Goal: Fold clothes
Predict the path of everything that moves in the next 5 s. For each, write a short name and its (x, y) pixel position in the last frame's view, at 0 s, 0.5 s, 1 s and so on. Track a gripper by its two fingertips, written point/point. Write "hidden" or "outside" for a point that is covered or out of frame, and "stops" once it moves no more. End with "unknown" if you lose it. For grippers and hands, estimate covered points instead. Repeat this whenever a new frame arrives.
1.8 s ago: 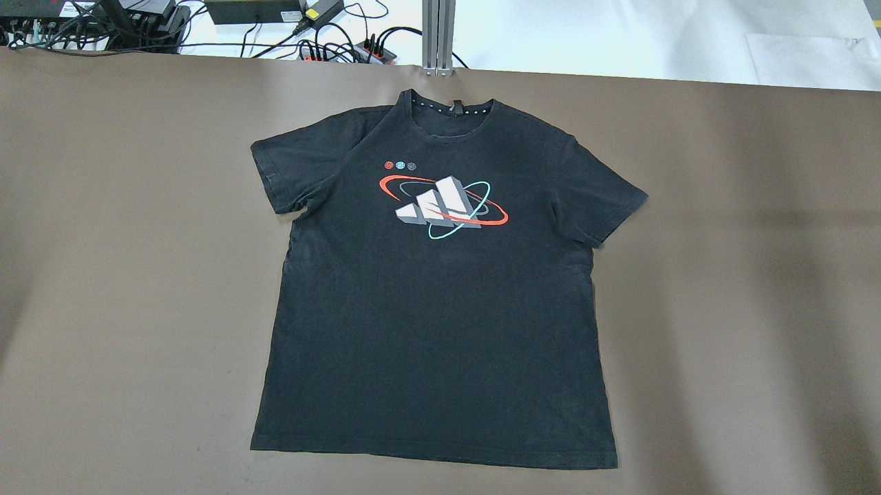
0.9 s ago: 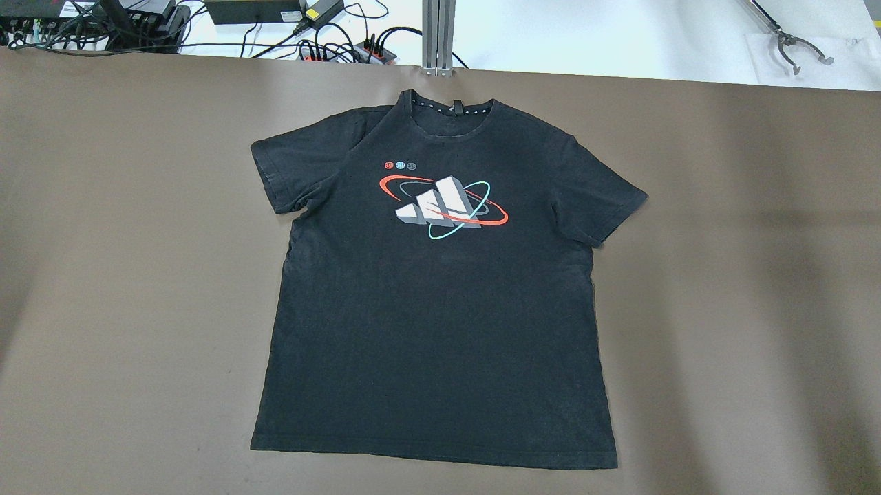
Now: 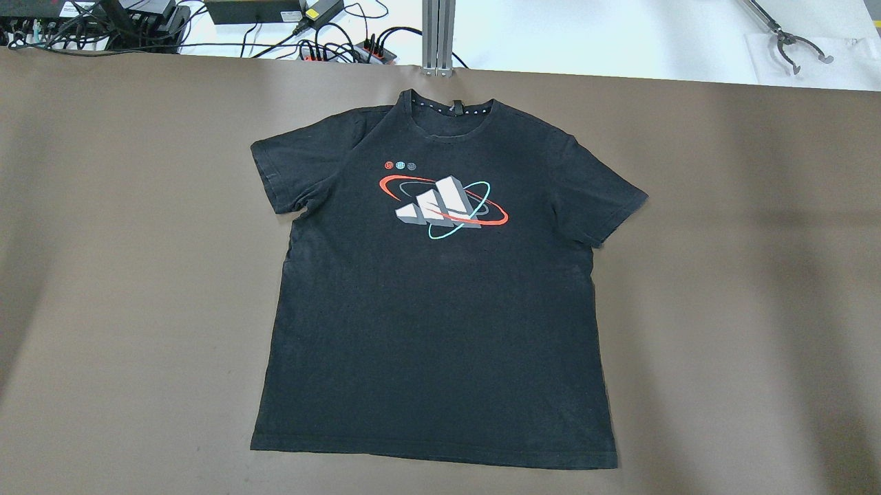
reacher grabber tool: (786, 37) (786, 37) (784, 35) (777, 26) hidden hidden hidden hidden hidden hidden (849, 3)
robot's left gripper: outside outside outside outside/(8, 84) (107, 89)/(150, 107) (192, 126)/(231, 137) (231, 142)/(268, 150) (247, 148)/(269, 153) (264, 144)/(265, 145) (278, 131)/(279, 131) (316, 119)/(317, 119)
robot's right gripper: outside outside outside (877, 168)/outside (733, 176)/(784, 169) (686, 183)/(733, 178) (681, 186)/(728, 181) stops

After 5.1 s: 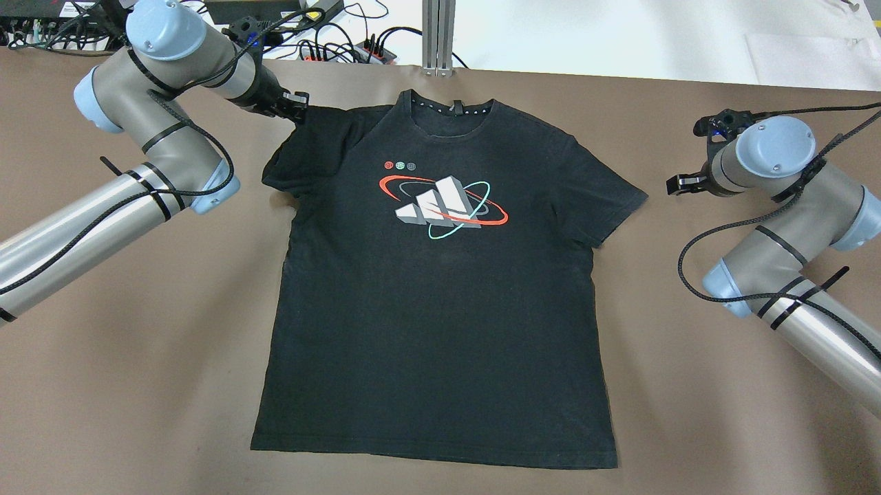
reacher grabber tool: (849, 3) hidden hidden (849, 4) (849, 5) (843, 7) (835, 9) (822, 11) (811, 13) (702, 15) (628, 10)
robot's left gripper: (329, 124)/(330, 124) (387, 164)/(389, 164) (404, 162)/(405, 161) (406, 158)/(413, 157) (396, 157)/(435, 153) (393, 157)/(437, 153) (392, 158)/(436, 154) (393, 158)/(437, 154) (388, 145)/(432, 142) (357, 134)/(400, 135) (349, 135)/(391, 137)
robot's right gripper: (680, 190)/(726, 185) (680, 191)/(726, 185) (678, 192)/(725, 187) (674, 195)/(720, 189) (646, 186)/(690, 187) (623, 190)/(664, 193) (623, 194)/(655, 196) (637, 196)/(639, 196) (625, 179)/(626, 180) (562, 138)/(563, 138) (500, 153)/(501, 153)

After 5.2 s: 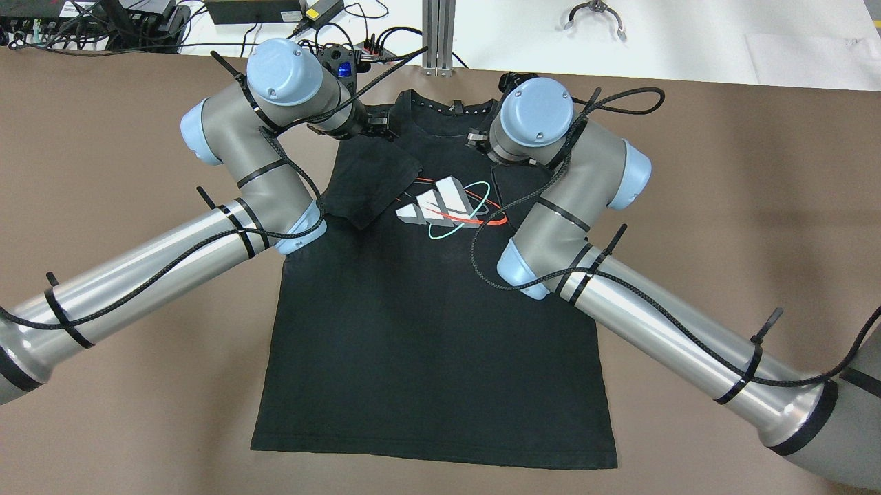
reacher grabber tool: (596, 8) (594, 22) (598, 30) (595, 35) (594, 39) (580, 31) (561, 20) stops
robot's left gripper: (348, 136)/(391, 138) (351, 134)/(394, 135) (356, 158)/(399, 153) (322, 264)/(365, 251) (300, 376)/(342, 359) (270, 438)/(313, 420) (243, 445)/(287, 427) (244, 444)/(286, 427) (255, 437)/(279, 428) (268, 430)/(270, 430) (271, 431)/(272, 430)
robot's right gripper: (487, 164)/(488, 164) (466, 163)/(499, 171) (479, 177)/(522, 189) (507, 261)/(551, 281) (533, 341)/(573, 369) (575, 406)/(612, 433) (577, 413)/(614, 440) (576, 414)/(614, 440) (576, 413)/(614, 440) (580, 414)/(618, 440) (592, 425)/(630, 448)

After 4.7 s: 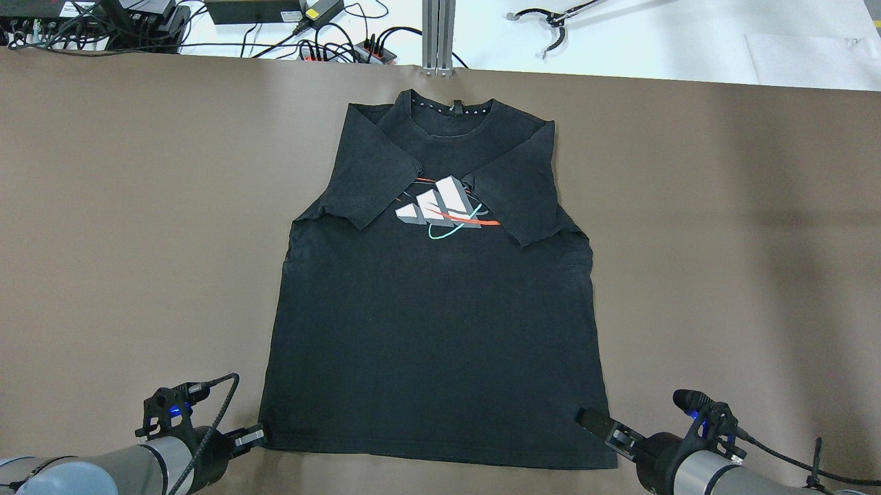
black printed T-shirt: (439, 294) (439, 294) (439, 294) (439, 293) (441, 289) (442, 284) (427, 361) (431, 357) (425, 334) (423, 318) (428, 301)
robot's left gripper: (270, 431)/(272, 430) (271, 431)/(272, 431) (272, 431)/(273, 430) (277, 422)/(278, 422) (286, 359)/(287, 358) (261, 379)/(263, 378) (207, 488)/(209, 488) (251, 341)/(253, 341) (238, 246)/(240, 245) (266, 205)/(267, 204) (287, 185)/(288, 184)
robot's right gripper: (587, 418)/(626, 443) (591, 431)/(628, 452) (593, 443)/(610, 453) (591, 443)/(592, 444) (602, 381)/(604, 381) (606, 447)/(607, 447) outside (645, 442)/(647, 442) (635, 360)/(637, 361) (629, 307)/(630, 308) (610, 267)/(612, 267)

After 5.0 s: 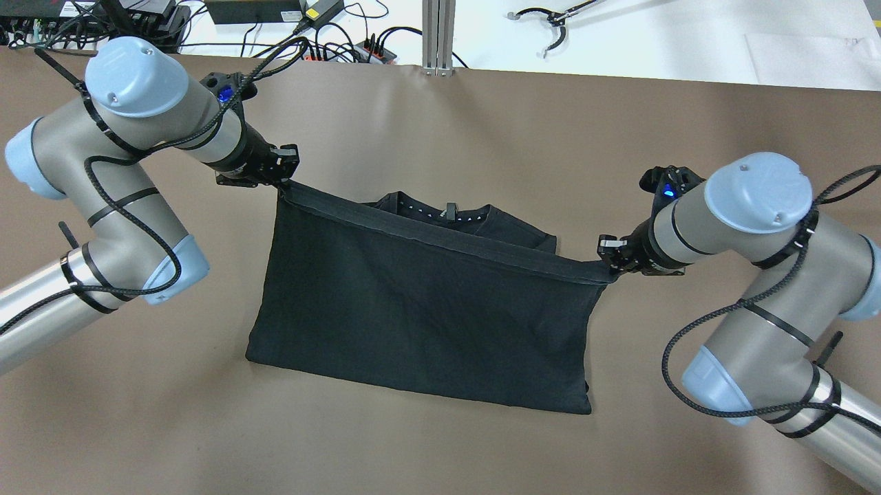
black printed T-shirt: (428, 301) (427, 300) (428, 301) (428, 302) (428, 302) (428, 302) (428, 302) (429, 302) (426, 295) (425, 282) (428, 248)
robot's left gripper: (286, 185)/(288, 185) (301, 182)/(302, 182) (291, 174)/(309, 172) (242, 198)/(287, 193) (220, 303)/(262, 305) (239, 343)/(276, 344) (258, 345)/(272, 345) (267, 342)/(268, 342) (254, 279)/(255, 279) (300, 173)/(301, 173) (343, 114)/(345, 113)
robot's right gripper: (611, 268)/(613, 268) (594, 255)/(597, 256) (572, 233)/(606, 239) (585, 226)/(632, 230) stops

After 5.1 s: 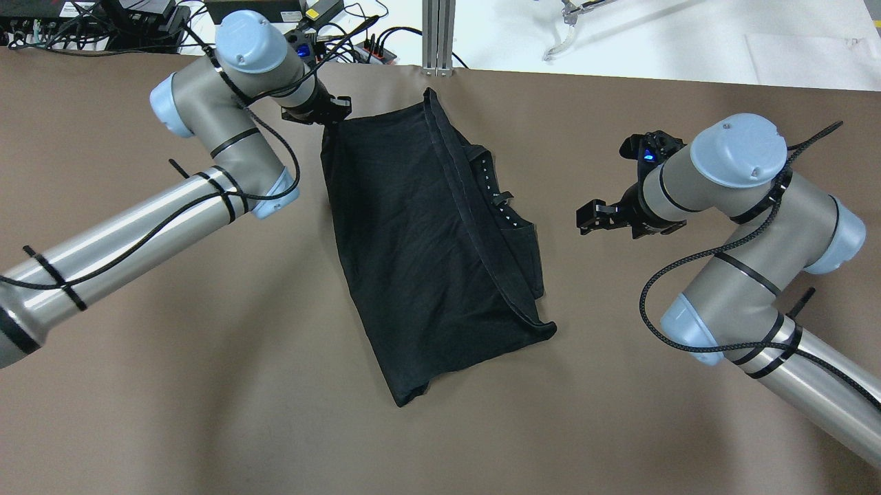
black printed T-shirt: (428, 241) (432, 230) (427, 228) (427, 228) (427, 228) (427, 228) (427, 228) (434, 242) (440, 253) stops
robot's left gripper: (348, 108)/(349, 108) (336, 85)/(341, 86) (299, 75)/(337, 81) (296, 79)/(338, 86) (297, 82)/(339, 88) (297, 85)/(338, 92) (296, 86)/(338, 92) (296, 86)/(337, 93) (291, 94)/(332, 100) (290, 99)/(331, 105) (291, 103)/(332, 109)
robot's right gripper: (584, 230)/(632, 234) (583, 232)/(630, 236) (548, 240)/(592, 251) (520, 254)/(554, 276) (519, 269)/(546, 287) (526, 280)/(540, 289) (528, 283)/(531, 285) (529, 304)/(532, 306) (532, 317)/(536, 319) (505, 306)/(546, 319) (486, 296)/(535, 301)

